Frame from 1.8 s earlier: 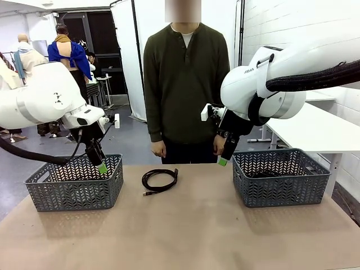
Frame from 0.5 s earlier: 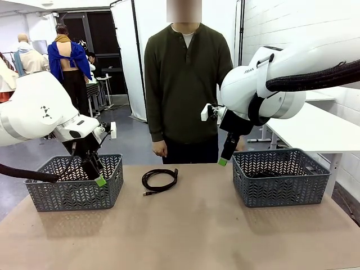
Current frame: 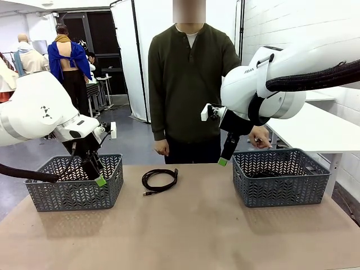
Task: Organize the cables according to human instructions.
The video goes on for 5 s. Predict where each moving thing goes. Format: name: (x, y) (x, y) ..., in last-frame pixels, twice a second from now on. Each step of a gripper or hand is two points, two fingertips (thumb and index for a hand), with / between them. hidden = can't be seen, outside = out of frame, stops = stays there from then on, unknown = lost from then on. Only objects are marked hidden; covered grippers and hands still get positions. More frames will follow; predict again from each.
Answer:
hand on the left: (168, 156)/(164, 155) (173, 155)/(170, 154) (178, 155)/(174, 153) (176, 156)/(172, 155) (165, 157)/(162, 157) stops
robot's right gripper: (227, 150)/(221, 164) (227, 150)/(221, 164) (227, 150)/(221, 164) (227, 150)/(221, 164) (221, 148)/(212, 161) (209, 148)/(191, 156) (202, 152)/(182, 157) (203, 151)/(182, 156) (202, 155)/(180, 157) (195, 163)/(172, 161) (194, 167)/(172, 164)

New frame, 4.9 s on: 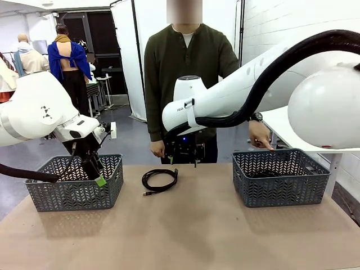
coiled black cable: (160, 181) (160, 181) (160, 181) (160, 181) (160, 181) (160, 181) (160, 181) (160, 181) (160, 182) (166, 183) (168, 179)
robot's right gripper: (195, 166)/(173, 163) (191, 171)/(170, 167) (191, 171)/(170, 167) (190, 176)/(170, 171) (189, 179)/(170, 175) (189, 181)/(170, 176) (189, 184)/(171, 179) (190, 186)/(172, 182) (191, 187)/(174, 183) (188, 187)/(179, 185) (187, 184)/(185, 183)

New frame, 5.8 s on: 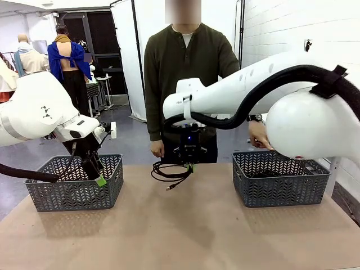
coiled black cable: (172, 173) (183, 168) (186, 166) (186, 165) (203, 154) (234, 145) (257, 143) (261, 145) (263, 146) (267, 151) (271, 156)
hand on the right: (256, 146)/(273, 150) (243, 144)/(255, 148) (217, 152)/(220, 154) stops
robot's right gripper: (193, 172)/(190, 172) (203, 162)/(201, 162) (204, 157)/(201, 158) (203, 156)/(201, 157) (216, 143)/(215, 144) (238, 134)/(237, 135) (259, 135)/(259, 136) (262, 137)/(262, 139) (262, 137)/(262, 138) (272, 141)/(272, 142) (273, 148)/(273, 149)

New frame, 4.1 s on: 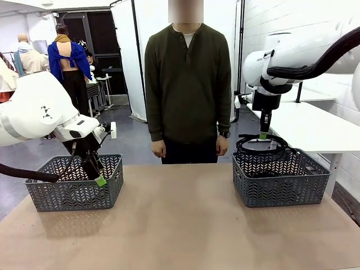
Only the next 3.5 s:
coiled black cable: (263, 146) (268, 152) (272, 157) (276, 162) (276, 169) (274, 176) stops
robot's right gripper: (263, 138)/(263, 139) (274, 141)/(274, 143) (272, 149)/(272, 151) (269, 151)/(269, 153) (269, 155)/(270, 156) (269, 152)/(273, 158) (269, 145)/(275, 155) (269, 145)/(275, 155)

